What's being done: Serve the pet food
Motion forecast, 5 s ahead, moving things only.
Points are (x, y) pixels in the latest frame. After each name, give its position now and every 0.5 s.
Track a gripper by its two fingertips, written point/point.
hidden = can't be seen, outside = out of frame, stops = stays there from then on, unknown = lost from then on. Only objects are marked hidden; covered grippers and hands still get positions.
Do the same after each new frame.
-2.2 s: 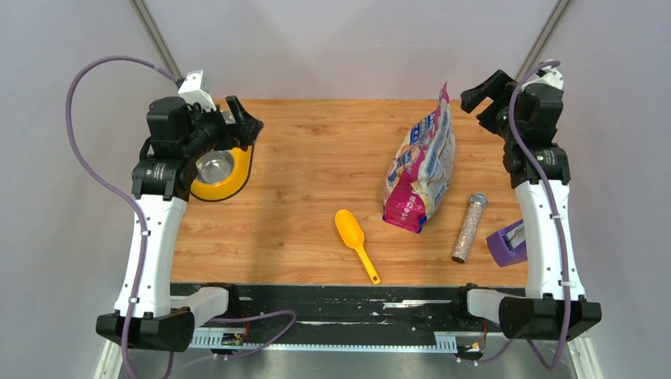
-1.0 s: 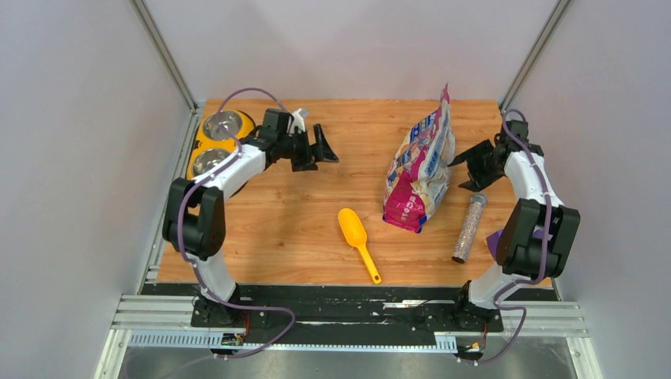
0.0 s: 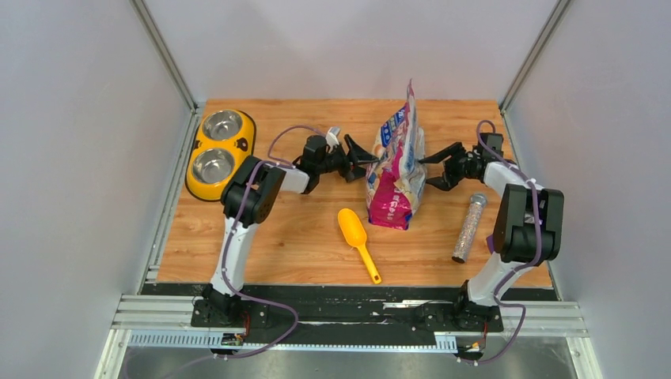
pink and white pet food bag: (396, 168) (354, 164) stops
yellow plastic scoop: (355, 240) (348, 248) stops
robot's left gripper: (372, 173)/(380, 161) (329, 162)/(344, 150) (300, 108)/(320, 106) (346, 129)/(359, 130) (350, 112)/(357, 112) (347, 121)/(351, 121) (343, 118)/(347, 118) (346, 118)/(347, 118) (351, 123)/(351, 123) (347, 117)/(351, 116) (348, 115)/(350, 114)
robot's right gripper: (417, 162)/(422, 180) (377, 166)/(384, 182) (398, 148)/(410, 162) (379, 147)/(392, 160) (379, 149)/(392, 160) (381, 151)/(394, 163) stops

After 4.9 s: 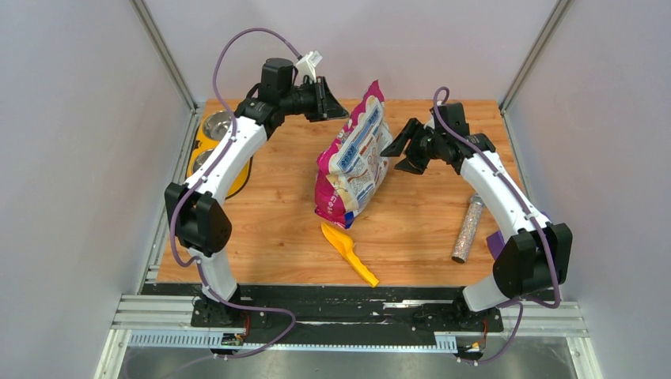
robot's left gripper: (348, 115)/(349, 114) (349, 117)/(350, 117) (349, 119)/(349, 119) (348, 117)/(349, 116) (349, 117)/(349, 117) (350, 125)/(350, 125) (350, 124)/(350, 124) (352, 125)/(352, 125) stops
robot's right gripper: (381, 154)/(394, 165) (382, 156)/(393, 165) (382, 155)/(393, 164) (382, 155)/(393, 165) (382, 157)/(393, 167) (379, 156)/(390, 166) (349, 119)/(363, 130) (356, 117)/(367, 126) (358, 120)/(359, 121) stops

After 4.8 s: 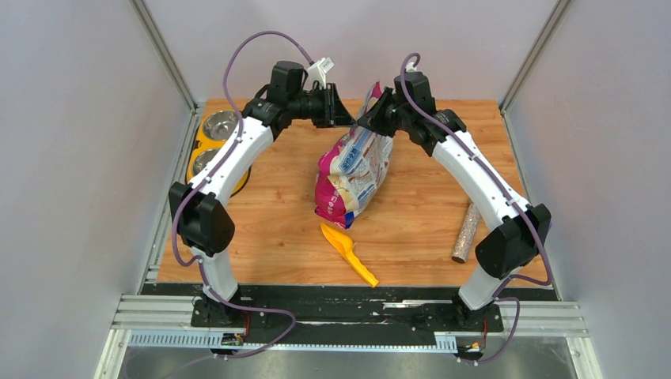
robot's left gripper: (355, 124)/(357, 124) (357, 125)/(357, 125) (354, 127)/(354, 127) (351, 128)/(354, 128) (356, 125)/(362, 125) (355, 126)/(357, 126) (356, 128)/(357, 128) (357, 128)/(357, 128) (352, 125)/(352, 125) (343, 123)/(343, 123) (342, 119)/(350, 120)
robot's right gripper: (358, 122)/(359, 123) (357, 123)/(358, 123) (366, 124)/(367, 125) (369, 126)/(370, 126) (362, 124)/(363, 125) (361, 124)/(362, 124) (360, 124)/(361, 125) (358, 124)/(360, 126) (363, 127)/(364, 127) (374, 128)/(375, 128) (366, 126)/(369, 128)

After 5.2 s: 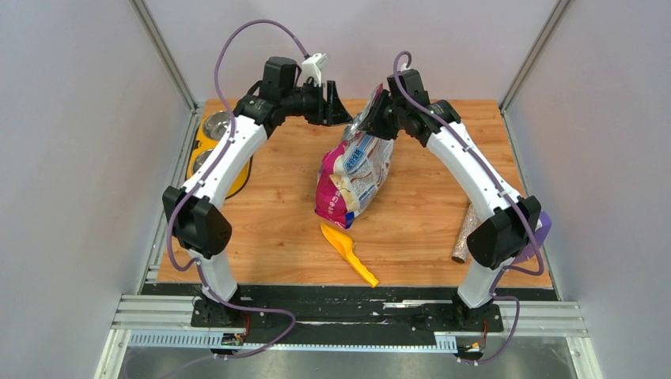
pink and white pet food bag: (355, 165) (355, 165) (355, 164) (355, 161) (355, 159) (356, 160) (356, 160) (358, 160) (372, 156) (390, 151) (390, 151)
robot's left gripper: (342, 118)/(353, 120) (342, 121)/(355, 125) (351, 128)/(351, 128) (337, 118)/(337, 118) (334, 114)/(334, 114) (317, 97)/(334, 102) (288, 117)/(309, 118) (294, 184)/(308, 182) (330, 189)/(338, 187) (355, 185)/(364, 184) (261, 160)/(286, 153)
robot's right gripper: (361, 127)/(368, 131) (361, 129)/(362, 130) (361, 130)/(362, 130) (372, 132)/(373, 133) (384, 131)/(385, 132) (381, 113)/(403, 121) (367, 123)/(389, 131) (365, 130)/(384, 137) (379, 124)/(403, 135) (402, 122)/(425, 135) (400, 125)/(423, 134)

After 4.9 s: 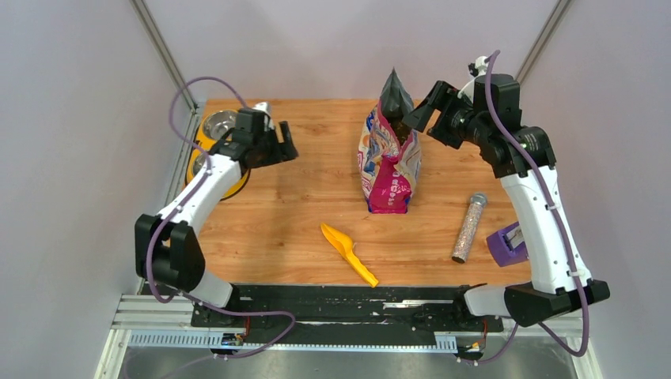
yellow plastic scoop: (347, 251) (347, 251) (346, 251) (339, 252) (329, 228) (315, 188) (310, 182) (312, 180) (314, 173) (316, 167) (316, 156)
robot's left gripper: (276, 160)/(298, 155) (257, 175)/(283, 169) (233, 169)/(261, 159) (237, 168)/(264, 158) (257, 177)/(282, 169) (287, 207)/(310, 207) (294, 207)/(309, 211) (297, 202)/(303, 204) (303, 197)/(308, 200) (301, 182)/(314, 192) (300, 183)/(305, 187)
robot's right gripper: (404, 120)/(427, 131) (336, 171)/(359, 163) (327, 237)/(345, 225) (336, 240)/(338, 238) (330, 198)/(331, 198) (326, 177)/(327, 177) (321, 175)/(322, 175) (312, 170)/(332, 181) (323, 165)/(325, 166) (328, 162)/(329, 163) (322, 156)/(333, 166)

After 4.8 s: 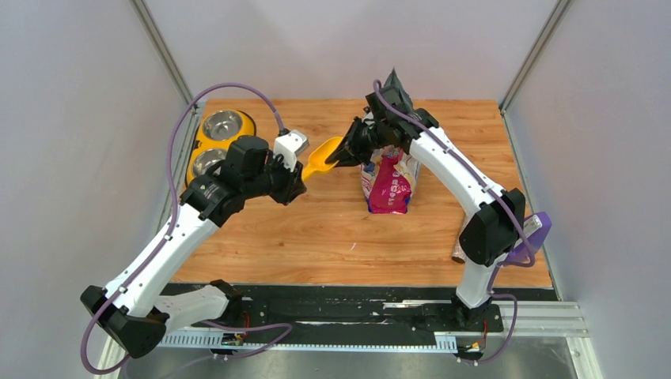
pink and white pet food bag: (390, 151) (390, 151) (390, 151) (388, 154) (386, 158) (385, 161) stops
yellow plastic scoop: (318, 162) (314, 143) (338, 128) (357, 125) (366, 122) (372, 120) (373, 120) (368, 121) (371, 122) (337, 108) (286, 93)
robot's left gripper: (302, 185)/(306, 188) (296, 167)/(302, 171) (324, 153)/(329, 156) (354, 142)/(360, 144) (356, 139)/(362, 141) (359, 141)/(365, 143) (361, 141)/(367, 143) (353, 142)/(359, 144) (355, 143)/(361, 146) (347, 135)/(353, 138) (278, 123)/(285, 124)
robot's right gripper: (327, 163)/(329, 164) (338, 129)/(355, 143) (399, 108)/(421, 120) (410, 120)/(412, 121) (405, 132)/(406, 133) (404, 135)/(408, 137) (407, 122)/(422, 129) (401, 110)/(421, 119) (399, 120)/(411, 124) (399, 122)/(400, 122) (350, 120)/(351, 121)

